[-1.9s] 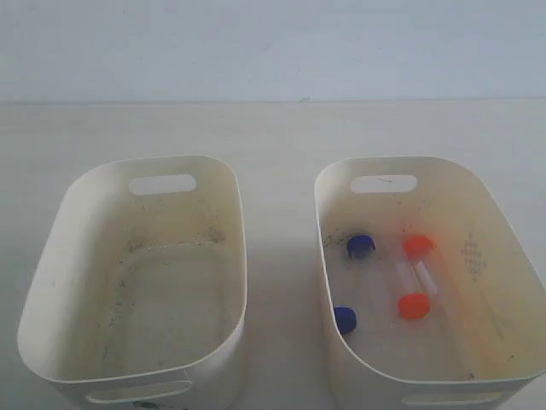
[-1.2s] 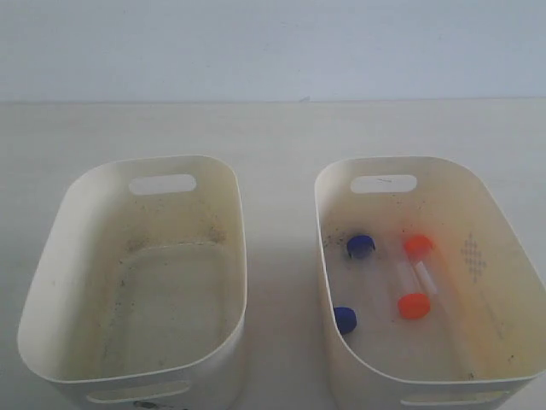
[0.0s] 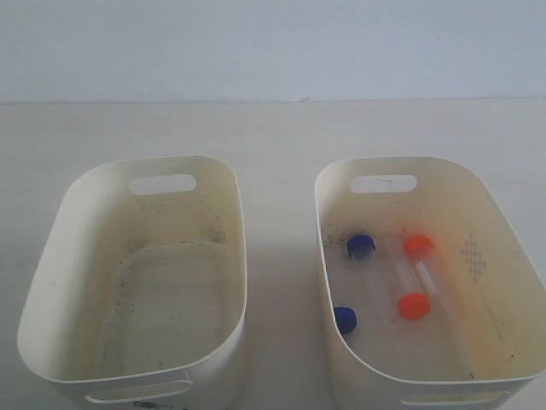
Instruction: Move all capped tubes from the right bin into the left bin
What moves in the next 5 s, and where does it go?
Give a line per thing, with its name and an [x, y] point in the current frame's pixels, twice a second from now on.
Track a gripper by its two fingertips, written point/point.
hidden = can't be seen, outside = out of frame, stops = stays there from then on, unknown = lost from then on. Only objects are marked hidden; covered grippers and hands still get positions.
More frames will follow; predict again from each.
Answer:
robot's right gripper: outside outside [495, 116]/[495, 116] [430, 210]/[430, 210] [406, 254]/[406, 254] [392, 260]/[392, 260] [391, 258]/[391, 258] [383, 275]/[383, 275] [382, 280]/[382, 280] [380, 249]/[380, 249] [354, 273]/[396, 268]

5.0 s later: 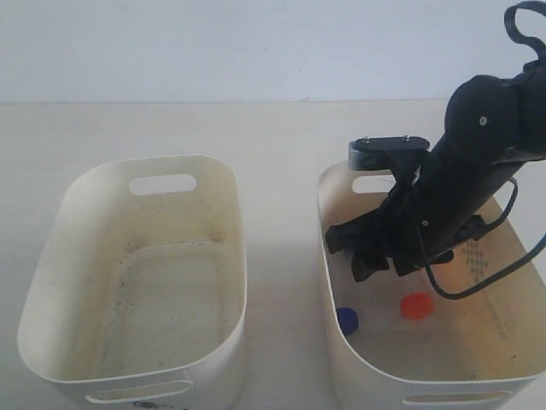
blue-capped clear tube: [374, 280] [377, 282] [374, 233] [311, 193] [191, 200] [140, 332] [107, 371] [106, 379] [105, 383] stops
orange-capped clear tube: [405, 276] [410, 275] [403, 277] [390, 278] [365, 281] stops
robot's right gripper: [354, 273]/[396, 268] [354, 295]/[394, 291] [359, 276]/[385, 273] [308, 211]/[336, 210] [149, 219]/[186, 205] [225, 145]/[225, 145] [404, 232]/[404, 232] [391, 251]/[391, 251] [387, 273]/[387, 273] [384, 256]/[385, 256] [378, 281]/[400, 278]

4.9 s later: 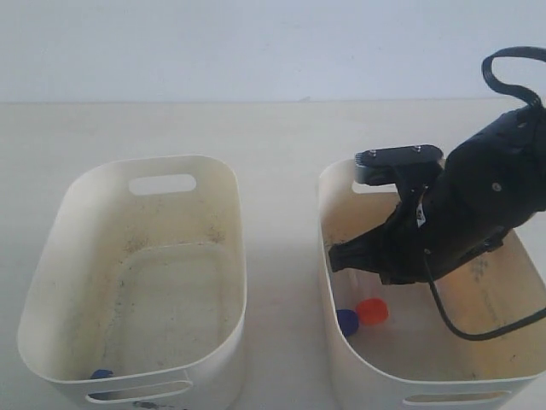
orange-capped clear tube: [361, 281] [361, 281] [361, 281] [369, 280] [346, 236] [259, 129] [171, 290] [135, 353] [135, 351] stops
robot's right gripper: [385, 275]/[389, 274] [366, 287]/[408, 283] [357, 288]/[414, 284] [360, 308]/[407, 304] [369, 261]/[405, 259] [239, 173]/[279, 168] [211, 225]/[215, 223] [355, 153]/[356, 153] [436, 211]/[436, 211] [369, 271]/[369, 271] [368, 270]/[369, 270]

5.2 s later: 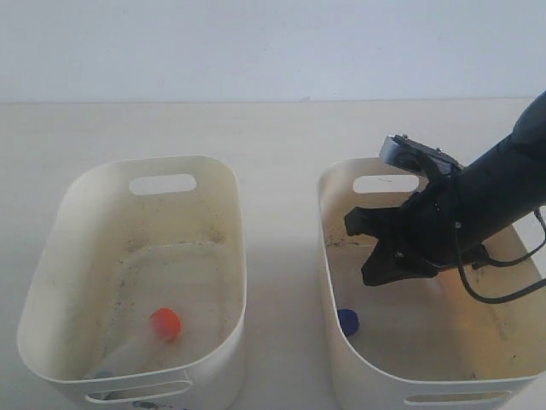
blue-capped clear tube: [340, 292] [340, 292] [340, 292] [340, 292] [340, 292] [338, 293] [335, 293] [334, 294] [341, 291] [347, 264] [327, 199]
orange-capped clear tube: [434, 278] [434, 278] [434, 278] [434, 278] [434, 278] [433, 278] [430, 277] [429, 277] [426, 276] [421, 276] [421, 276]
robot's right gripper: [368, 276]/[368, 276] [360, 275]/[360, 275] [368, 275]/[369, 275] [362, 274]/[375, 276] [339, 271]/[396, 281] [338, 268]/[395, 279] [320, 265]/[376, 272] [323, 267]/[379, 271] [325, 279]/[381, 282] [341, 301]/[366, 303] [327, 256]/[353, 256]

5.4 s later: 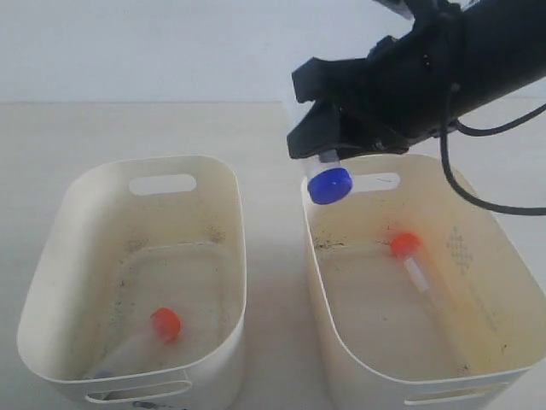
blue-capped clear tube: [311, 147] [173, 249] [132, 225] [126, 299] [123, 301] stops
robot's right gripper: [282, 144]/[310, 149] [176, 168]/[207, 163] [312, 140]/[313, 139] [459, 196]/[460, 196] [455, 260]/[456, 260] [431, 256]/[432, 256] [426, 271]/[426, 270] [389, 287]/[434, 254] [381, 286]/[434, 251] [383, 302]/[433, 266] [387, 308]/[432, 270]

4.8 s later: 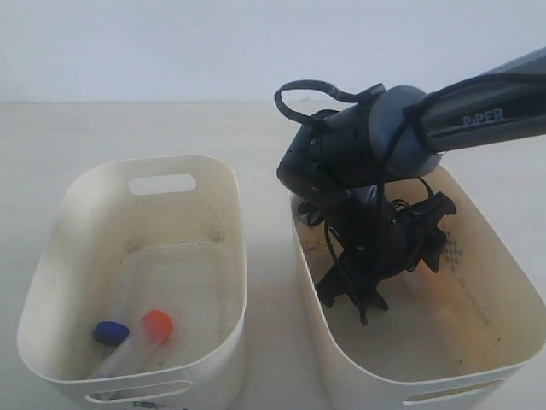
orange-capped clear tube: [415, 274] [415, 274] [413, 273] [409, 260] [399, 225] [326, 230] [254, 235] [195, 263] [196, 335] stops
robot's right gripper: [385, 306]/[431, 270] [399, 310]/[432, 281] [408, 304]/[429, 285] [392, 286]/[415, 269] [396, 222]/[425, 206] [260, 136]/[295, 133] [170, 149]/[208, 143] [203, 112]/[205, 111] outside outside outside

